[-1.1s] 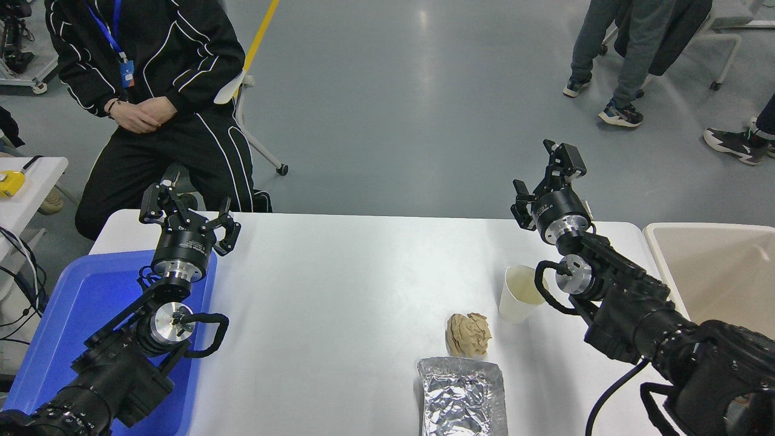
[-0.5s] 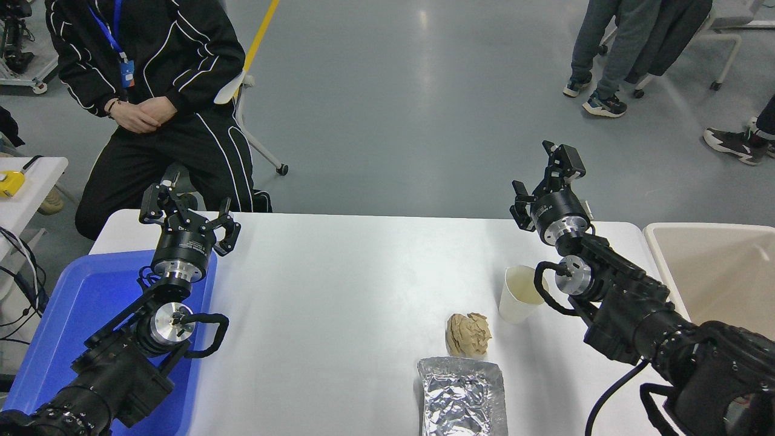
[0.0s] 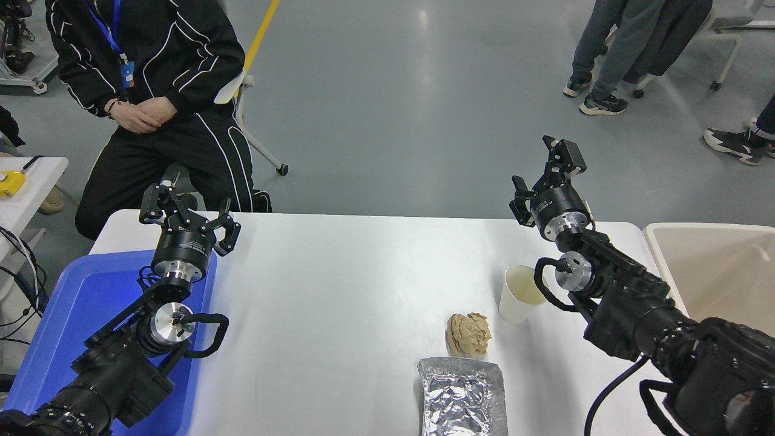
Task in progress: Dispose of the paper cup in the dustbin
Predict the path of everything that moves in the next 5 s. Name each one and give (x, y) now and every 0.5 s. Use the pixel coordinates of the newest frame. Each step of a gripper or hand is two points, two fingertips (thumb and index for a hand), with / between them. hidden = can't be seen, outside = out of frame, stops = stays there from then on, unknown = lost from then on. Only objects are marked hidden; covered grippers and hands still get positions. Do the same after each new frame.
human hand on the left: (148, 113)/(160, 125) (148, 113)/(160, 125) (145, 115)/(156, 127) (137, 121)/(150, 136) (129, 128)/(141, 144) (126, 128)/(137, 147) (121, 128)/(128, 149) (110, 128)/(106, 153) (88, 121)/(82, 136) outside (110, 116)/(107, 126)
human hand on the right: (137, 105)/(128, 120) (137, 105)/(128, 120) (134, 107)/(127, 121) (129, 113)/(122, 126) (120, 119)/(117, 133) (116, 120)/(114, 134) (112, 123)/(110, 138) (101, 130)/(99, 145) (44, 153)/(38, 161) outside (70, 152)/(75, 167)
robot's right gripper: (548, 134)/(518, 171) (551, 132)/(522, 169) (559, 131)/(530, 168) (580, 72)/(561, 118) (556, 85)/(574, 120) (504, 180)/(542, 176) (484, 255)/(519, 240) (507, 271)/(541, 258) (521, 279)/(556, 268) (526, 286)/(557, 278) (528, 292)/(528, 292)

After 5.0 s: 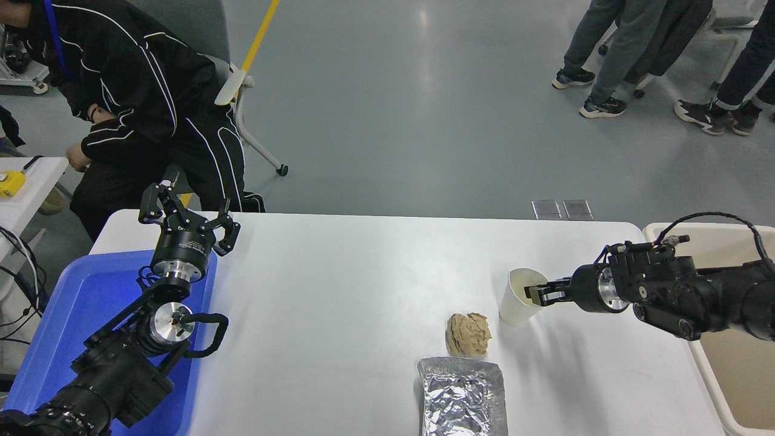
white paper cup: (522, 297) (521, 292) (535, 249) (653, 170) (750, 186) hidden hidden (752, 324) hidden hidden hidden
human hand on the left: (110, 116)/(107, 126) (110, 115)/(107, 124) (119, 130)/(126, 146) (123, 123)/(132, 135) (36, 77)/(32, 88) (86, 115)/(90, 129) (90, 98)/(88, 109) (113, 81)/(109, 94) outside (186, 50)/(171, 58) (194, 54)/(181, 64)
human hand on the right: (70, 153)/(76, 167) (40, 142)/(40, 152) outside (6, 24)/(0, 34) (143, 74)/(151, 72) (234, 130)/(249, 140) (221, 102)/(232, 109) (219, 92)/(226, 105) outside (188, 51)/(170, 63) (194, 54)/(179, 66)
robot's right gripper: (529, 292)/(529, 292) (527, 290)/(527, 290) (539, 254)/(539, 254) (627, 165)/(627, 165) outside outside outside (770, 323)/outside (763, 297)/outside outside outside

